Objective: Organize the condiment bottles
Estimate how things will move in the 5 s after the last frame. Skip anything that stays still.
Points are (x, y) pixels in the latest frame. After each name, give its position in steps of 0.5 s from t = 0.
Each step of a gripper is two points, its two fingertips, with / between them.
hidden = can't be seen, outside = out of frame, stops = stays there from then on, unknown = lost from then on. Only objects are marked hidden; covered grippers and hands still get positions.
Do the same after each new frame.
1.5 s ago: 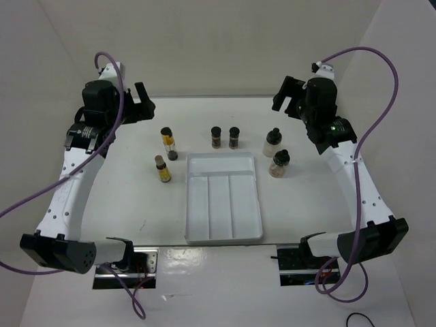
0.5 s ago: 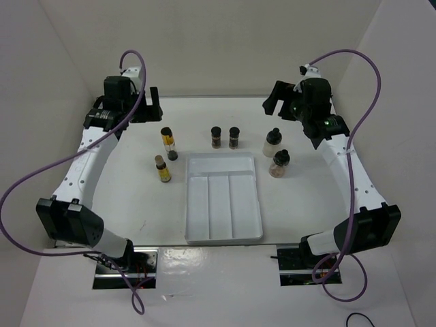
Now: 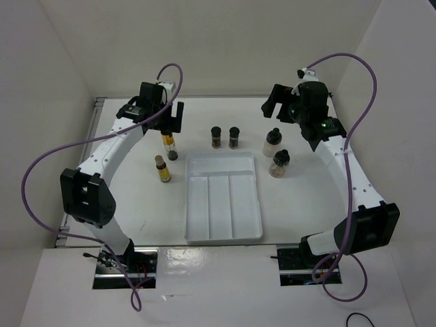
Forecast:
tall gold-banded bottle: (169, 144) (169, 144) (169, 144) (169, 144) (168, 144) (174, 125) (194, 137) (202, 144) (202, 149) (200, 155) (200, 154)
robot's left gripper: (157, 124)/(179, 127) (156, 128)/(178, 131) (157, 130)/(178, 134) (160, 136)/(174, 138) (163, 136)/(174, 138) (167, 118)/(178, 119) (190, 130)/(201, 133) (198, 136)/(208, 140) (198, 141)/(209, 145) (197, 147)/(207, 151) (191, 144)/(211, 152)
robot's right gripper: (263, 107)/(285, 111) (262, 107)/(284, 111) (261, 108)/(283, 112) (261, 114)/(282, 118) (265, 118)/(286, 123) (264, 121)/(286, 126) (264, 122)/(286, 128) (265, 123)/(286, 129) (265, 125)/(287, 131) stops

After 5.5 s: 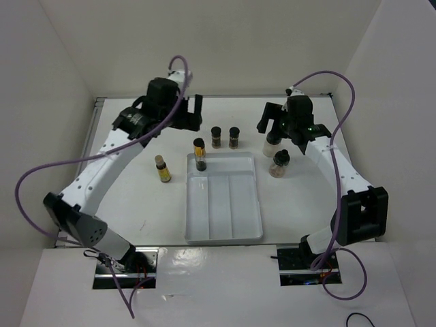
small yellow-label bottle: (162, 169) (162, 169) (162, 169) (162, 169) (162, 170) (161, 172) (162, 172) (162, 173) (162, 173) (167, 172) (177, 171)
robot's left gripper: (176, 116)/(201, 121) (148, 154)/(172, 153) (149, 158)/(172, 157) (152, 159)/(168, 158) (156, 159)/(164, 159) (156, 161)/(163, 161) (154, 162)/(166, 162) (153, 165)/(166, 165) (156, 165)/(164, 165) (159, 167)/(167, 167) (177, 157)/(185, 159)
robot's right gripper: (258, 126)/(279, 130) (247, 124)/(268, 127) (247, 124)/(268, 126) (249, 122)/(270, 125) (250, 122)/(271, 125) (250, 122)/(271, 125) (250, 125)/(272, 127) stops

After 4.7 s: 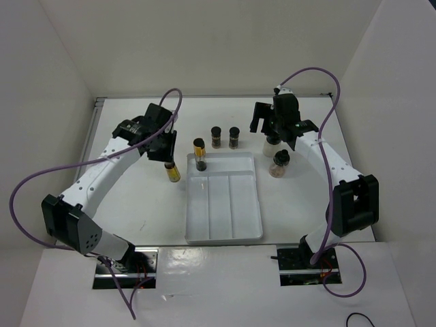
small yellow-label bottle: (171, 169) (180, 172) (189, 175) (194, 176) stops
small black-capped spice jar: (234, 138) (234, 138) (234, 138) (234, 138) (234, 138) (234, 138) (234, 134) (234, 131) (234, 127) (226, 157) (222, 174)
robot's left gripper: (165, 160)/(173, 161) (185, 162)/(192, 164) (191, 167)/(198, 169) (188, 167)/(201, 171) (190, 145)/(213, 151) (178, 138)/(202, 141) (166, 136)/(191, 137) (161, 132)/(186, 131) (167, 121)/(189, 120) (181, 106)/(201, 108) (185, 105)/(206, 108)
robot's right gripper: (251, 126)/(273, 129) (251, 124)/(272, 127) (242, 126)/(263, 128) (236, 129)/(256, 129) (231, 129)/(252, 128) (226, 132)/(246, 130) (231, 131)/(242, 130) (232, 130)/(242, 129) (232, 119)/(242, 117) (222, 159)/(233, 155) (218, 166)/(228, 163)

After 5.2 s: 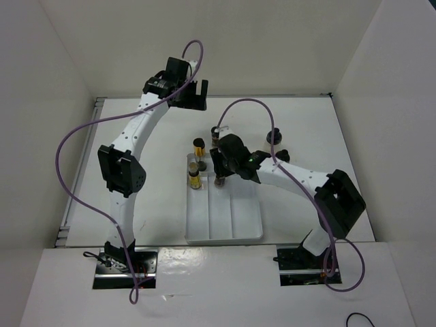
small black-capped spice jar: (216, 137) (216, 137) (216, 137) (216, 137) (216, 137) (216, 137) (215, 134) (214, 128) (212, 121) (202, 117) (206, 157)
robot's left gripper: (185, 105)/(205, 108) (192, 104)/(212, 108) (201, 109)/(221, 114) (205, 118)/(225, 124) (206, 125)/(225, 131) (208, 128)/(225, 134) (210, 129)/(223, 134) (210, 131)/(220, 135) (210, 130)/(219, 133) (191, 92)/(203, 95) (195, 148)/(206, 153)
robot's right gripper: (215, 170)/(225, 166) (211, 170)/(229, 163) (224, 149)/(249, 144) (245, 136)/(271, 136) (245, 138)/(271, 138) (249, 137)/(275, 138) (250, 138)/(275, 139) (253, 139)/(278, 141) (254, 138)/(279, 140) (266, 133)/(291, 139) (272, 133)/(295, 141)

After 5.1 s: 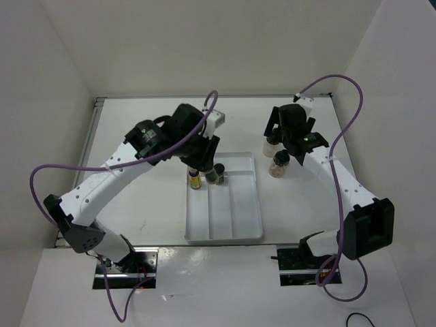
small black-capped spice jar: (209, 172) (217, 191) stops
wide bottle of white seasoning: (272, 142) (272, 142) (272, 142) (272, 142) (272, 142) (272, 142) (272, 142) (272, 142) (273, 142) (269, 146) (259, 160)
robot's left gripper: (202, 162)/(213, 168) (212, 184)/(222, 191) (215, 185)/(224, 191) (215, 185)/(225, 191) (213, 181)/(229, 192) (216, 175)/(236, 186) (214, 167)/(237, 177) (213, 168)/(236, 178) (211, 162)/(235, 172) (196, 135)/(222, 140) (156, 108)/(183, 107)
robot's right gripper: (272, 128)/(295, 136) (270, 118)/(292, 122) (269, 121)/(290, 124) (271, 125)/(287, 127) (272, 129)/(283, 131) (274, 132)/(280, 133) (271, 133)/(282, 134) (274, 131)/(280, 132) (274, 132)/(280, 132) (273, 117)/(279, 118) (244, 144)/(251, 143)

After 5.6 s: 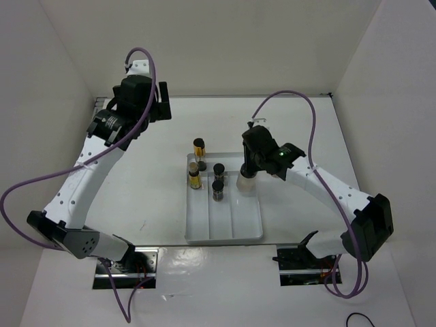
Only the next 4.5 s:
robot's left gripper: (136, 109)/(164, 106) (138, 111)/(166, 109) (138, 112)/(165, 110) (138, 111)/(165, 109) (139, 111)/(166, 109) (142, 113)/(169, 112) (144, 115)/(171, 114) stops
robot's right gripper: (246, 163)/(253, 163) (240, 164)/(247, 163) (240, 163)/(247, 162) (235, 162)/(249, 160) (236, 150)/(259, 149) (278, 136)/(298, 141) (278, 149)/(292, 151) (280, 152)/(290, 155) (281, 153)/(287, 155) (280, 154)/(286, 155)

